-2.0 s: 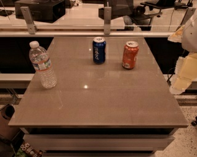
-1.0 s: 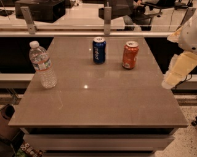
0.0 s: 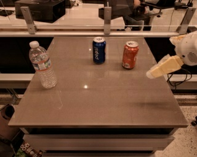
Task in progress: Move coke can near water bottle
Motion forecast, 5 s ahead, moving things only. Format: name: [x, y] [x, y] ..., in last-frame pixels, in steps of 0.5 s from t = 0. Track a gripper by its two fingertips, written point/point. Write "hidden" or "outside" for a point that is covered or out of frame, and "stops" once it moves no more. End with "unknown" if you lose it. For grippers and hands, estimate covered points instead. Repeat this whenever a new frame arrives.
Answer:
red coke can: [130, 55] [130, 55] [130, 55] [130, 55] [130, 55] [130, 55] [130, 55] [129, 56] [127, 56] [126, 56] [124, 57]
robot gripper: [148, 75]/[170, 39] [139, 65]/[164, 36] [133, 61]/[159, 35] [128, 59]/[153, 36] [123, 58]/[148, 37] [120, 59]/[144, 38] [117, 61]/[141, 41] [117, 60]/[137, 44] [119, 55]/[126, 47] [118, 55]/[125, 48] [117, 55]/[123, 48]

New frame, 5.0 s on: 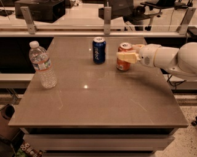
red coke can: [124, 57] [124, 55] [124, 53] [123, 54] [120, 54] [114, 56] [106, 59] [98, 64] [93, 67] [89, 70] [84, 71]
robot gripper: [117, 55]/[123, 48] [117, 53]/[123, 46] [116, 51]/[123, 44] [115, 51]/[122, 44] [111, 52]/[119, 44] [105, 54]/[113, 46] [96, 58]/[103, 49] [87, 63]/[94, 54] [83, 67]/[89, 58] [78, 69]/[85, 60] [73, 71]/[80, 61]

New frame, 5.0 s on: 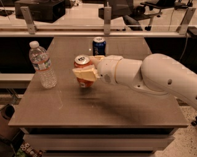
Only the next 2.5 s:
red coke can: [84, 71] [78, 75] [76, 77] [74, 77] stops
robot gripper: [73, 71]/[80, 61] [67, 75]/[74, 65] [65, 77]/[71, 67] [63, 77]/[69, 67] stops

